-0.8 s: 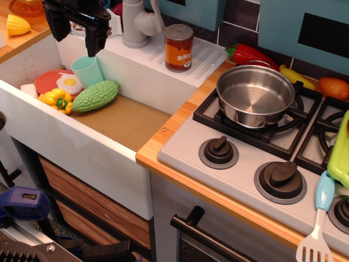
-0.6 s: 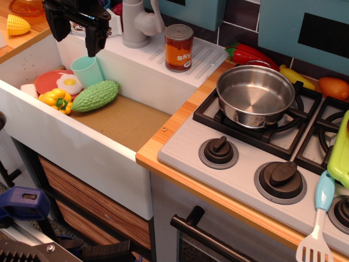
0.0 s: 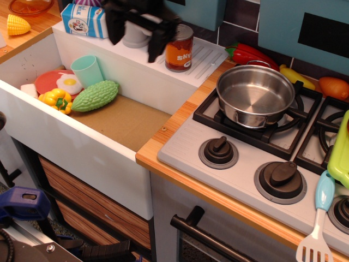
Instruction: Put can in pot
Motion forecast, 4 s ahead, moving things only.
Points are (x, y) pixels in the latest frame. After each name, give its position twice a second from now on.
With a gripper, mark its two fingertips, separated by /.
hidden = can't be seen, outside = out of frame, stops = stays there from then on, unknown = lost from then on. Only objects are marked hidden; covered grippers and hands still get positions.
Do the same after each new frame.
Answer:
orange-labelled bean can: (179, 48) (179, 48) (179, 47) (179, 46) (180, 44) (184, 43) (185, 40) (198, 27) (243, 24)
black robot gripper: (114, 44)/(151, 62) (133, 26)/(170, 42) (141, 31)/(174, 47) (149, 36)/(179, 51) (158, 37)/(187, 51) (165, 44)/(192, 56) (166, 46)/(193, 58) (177, 29)/(211, 43) (220, 24)/(260, 40)

